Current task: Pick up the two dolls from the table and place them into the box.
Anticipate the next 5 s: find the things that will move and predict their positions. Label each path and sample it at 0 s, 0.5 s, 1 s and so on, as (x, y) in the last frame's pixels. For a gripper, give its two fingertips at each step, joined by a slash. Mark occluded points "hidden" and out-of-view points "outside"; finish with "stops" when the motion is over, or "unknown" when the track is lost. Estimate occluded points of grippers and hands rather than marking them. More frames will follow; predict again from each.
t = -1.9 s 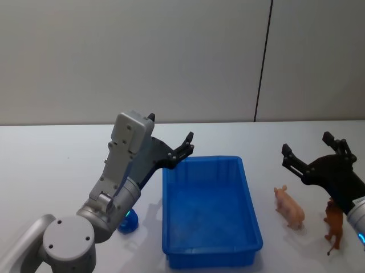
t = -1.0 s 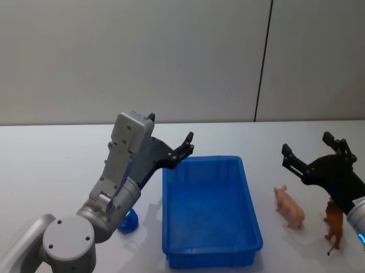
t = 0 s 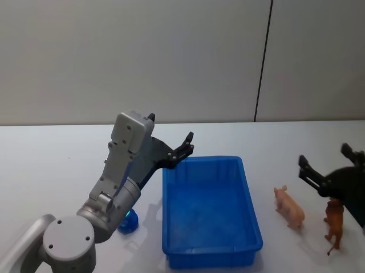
brown toy lion: (335, 220) (335, 220) (335, 220) (335, 220) (335, 220) (334, 218) (337, 207) (334, 177) (308, 150) (266, 147) (218, 168)
robot's right gripper: (304, 162)/(344, 151) (336, 193)/outside (333, 210)/outside (327, 219)/outside (320, 224)/(357, 222) (325, 225)/(344, 224) (329, 219)/(342, 218) (328, 187)/(342, 186) (301, 159)/(314, 157) (260, 160)/(272, 155) (214, 181)/(226, 173)

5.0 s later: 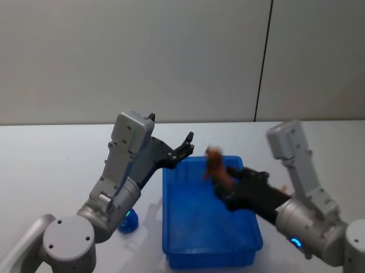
brown toy lion: (218, 168) (201, 199) (204, 201) stops
robot's right gripper: (214, 181)/(226, 173) (167, 215)/(190, 194) (176, 212)/(203, 188) (225, 187)/(255, 166) (290, 181)/(324, 164) (298, 206)/(330, 188) (300, 220)/(333, 203) (292, 223)/(323, 207) (280, 222)/(310, 207) (276, 218)/(299, 206) (280, 214)/(291, 209)

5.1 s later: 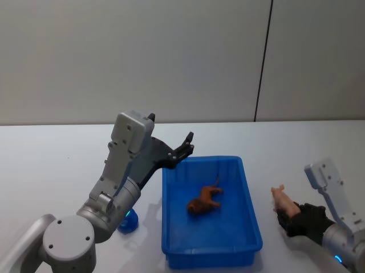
pink toy pig: (286, 205) (276, 186) (255, 167) (234, 148) (208, 197) (198, 231) stops
robot's left gripper: (153, 115)/(190, 133) (153, 115)/(190, 133) (153, 115)/(190, 133) (153, 115)/(190, 133) (153, 115)/(190, 133) (153, 115)/(190, 133) (153, 115)/(190, 133) (153, 115)/(190, 133) (149, 121)/(185, 140) (132, 149)/(167, 165) (122, 184)/(156, 198)
robot's right gripper: (280, 214)/(291, 208) (277, 193)/(289, 187) (259, 166)/(271, 158) (230, 161)/(240, 151) (204, 184)/(218, 164) (200, 188)/(220, 159) (221, 161)/(246, 136) (259, 141)/(290, 120) (304, 128)/(342, 113) (353, 120)/outside outside

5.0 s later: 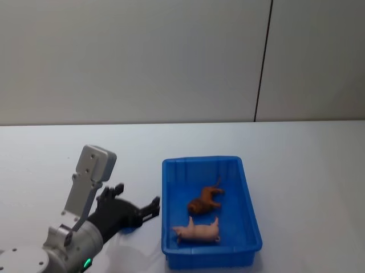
round blue toy: (127, 221) (127, 221) (127, 221) (127, 221) (126, 220) (125, 220) (124, 218) (121, 214) (122, 203) (138, 174) (164, 168)
robot's left gripper: (122, 184)/(156, 198) (113, 212)/(146, 223) (108, 218)/(141, 225) (109, 219)/(141, 225) (111, 219)/(136, 225) (113, 220)/(134, 224) (113, 218)/(132, 222) (109, 217)/(125, 220) (111, 203)/(124, 205) (130, 170)/(140, 174) (159, 164)/(166, 167)

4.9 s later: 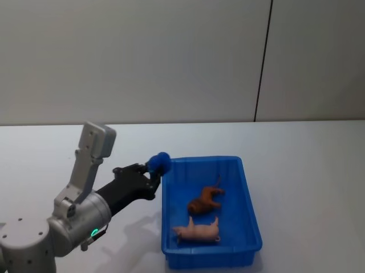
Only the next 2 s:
round blue toy: (159, 164) (182, 181) (209, 217) stops
robot's left gripper: (153, 163)/(160, 166) (183, 170)/(192, 176) (203, 176)/(220, 195) (193, 167)/(216, 191) (169, 153)/(196, 173)

